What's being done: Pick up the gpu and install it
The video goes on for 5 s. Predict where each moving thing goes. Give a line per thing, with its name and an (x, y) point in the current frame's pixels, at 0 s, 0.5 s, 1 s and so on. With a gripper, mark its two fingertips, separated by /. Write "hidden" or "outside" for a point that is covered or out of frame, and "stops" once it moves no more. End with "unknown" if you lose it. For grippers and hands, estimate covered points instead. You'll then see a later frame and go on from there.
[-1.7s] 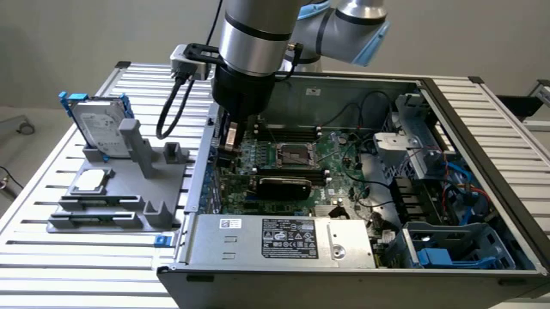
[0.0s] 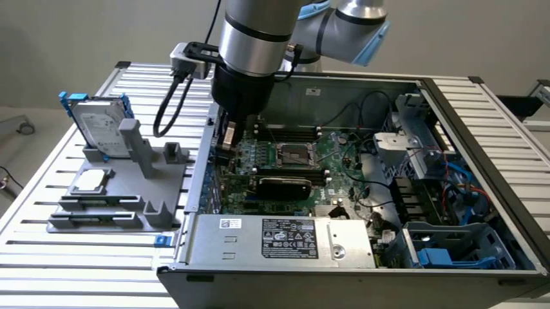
gripper: (223, 162)/(223, 162) (223, 162)/(223, 162) (223, 162)/(223, 162) (223, 163)/(223, 163) (223, 163)/(223, 163) (223, 163)/(223, 163) (224, 160)/(224, 161) (227, 159)/(227, 159) (232, 159)/(232, 160) (239, 160)/(239, 161) (248, 161)/(248, 162)

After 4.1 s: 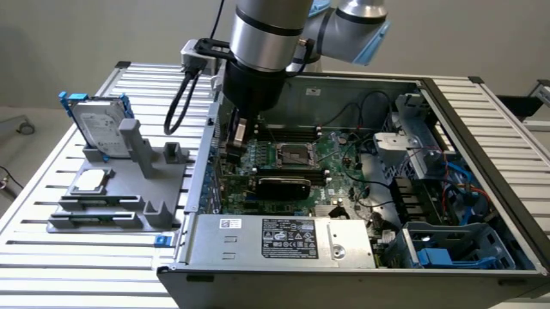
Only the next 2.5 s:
gripper: (233, 160)/(233, 160) (241, 161)/(241, 161) (250, 161)/(250, 162) (258, 162)/(258, 162) (262, 161)/(262, 161) (262, 160)/(262, 161)

